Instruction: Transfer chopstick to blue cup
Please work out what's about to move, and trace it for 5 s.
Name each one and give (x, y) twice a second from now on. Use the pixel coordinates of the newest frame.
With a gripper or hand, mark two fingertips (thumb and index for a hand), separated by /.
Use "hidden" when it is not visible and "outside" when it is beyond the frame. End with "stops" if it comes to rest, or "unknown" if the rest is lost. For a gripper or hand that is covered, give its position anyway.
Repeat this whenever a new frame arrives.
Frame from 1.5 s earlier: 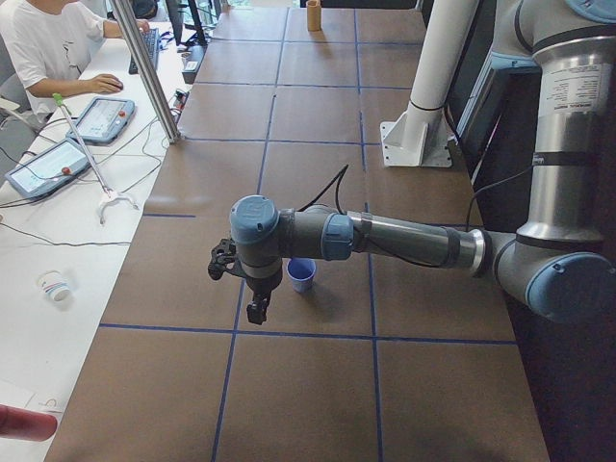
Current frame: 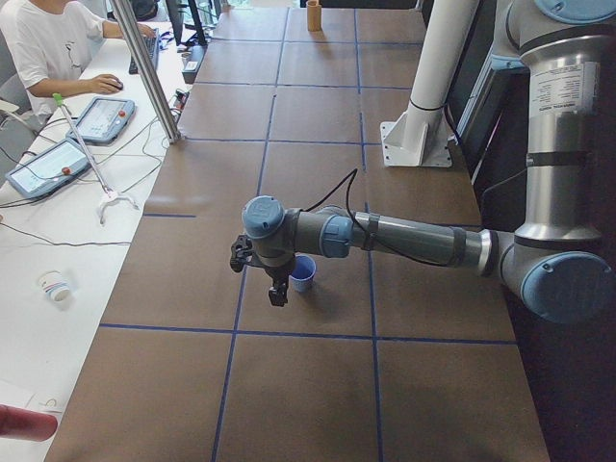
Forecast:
blue cup: (301, 274) (302, 274) (302, 273) (301, 239) (299, 204) (298, 170) (305, 133) (310, 128) (314, 130) stops
hand on the right: (146, 37)/(155, 34) (146, 37)/(155, 34) (146, 37)/(155, 34) (145, 37)/(153, 33) (143, 37)/(151, 33) (142, 37)/(148, 33) (129, 48)/(134, 50) (125, 51)/(130, 54) (125, 50)/(131, 54) (134, 45)/(142, 47) (144, 40)/(153, 40)
robot's left gripper: (285, 300)/(292, 270) (298, 301)/(304, 272) (299, 302)/(305, 274) (297, 293)/(300, 277) (287, 256)/(287, 255) (294, 176)/(294, 175) (308, 134)/(308, 134) (309, 131)/(309, 130) (315, 133)/(315, 132) (316, 132)/(316, 121) (312, 130)/(313, 112)

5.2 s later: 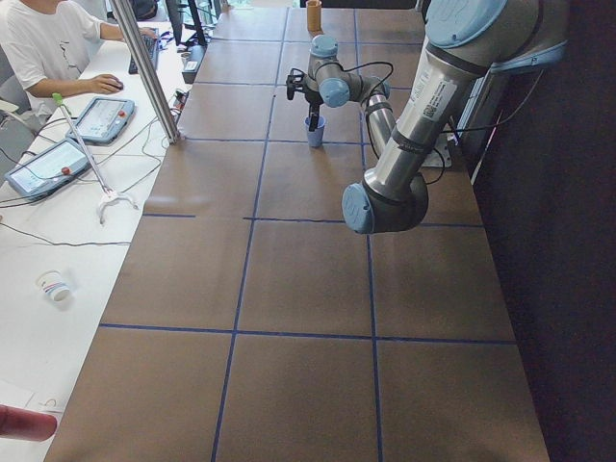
robot's right gripper: outside outside outside (317, 1)/outside (319, 2)/outside outside outside outside outside outside (320, 14)/(321, 14)

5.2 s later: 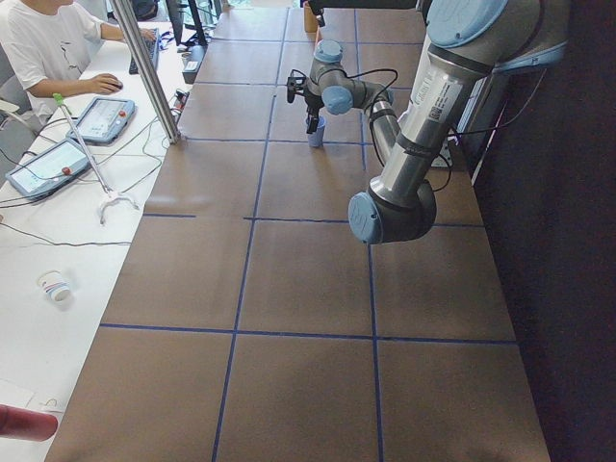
pink chopstick: (317, 40) (317, 63) (318, 85) (319, 108) (319, 112) stops
robot's left gripper: (309, 133)/(309, 114) (291, 138)/(290, 117) (280, 153)/(280, 131) (281, 164)/(281, 142) (281, 168)/(281, 146) (270, 198)/(275, 174) (248, 248)/(261, 221) (238, 305)/(255, 274) (240, 317)/(256, 285) (248, 322)/(264, 290) (248, 319)/(264, 288)
robot's right gripper: (323, 30)/(324, 30) (325, 60)/(325, 60) (319, 77)/(320, 76) (322, 95)/(323, 94) (317, 93)/(320, 88) (296, 47)/(304, 43) (296, 14)/(300, 8) (312, 1)/outside stops

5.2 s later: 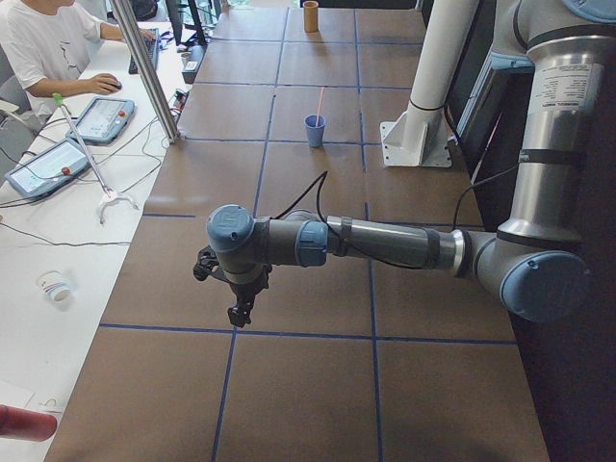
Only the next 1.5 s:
robot's left gripper: (248, 320)/(265, 289) (250, 324)/(266, 292) (251, 324)/(267, 292) (261, 329)/(275, 297)

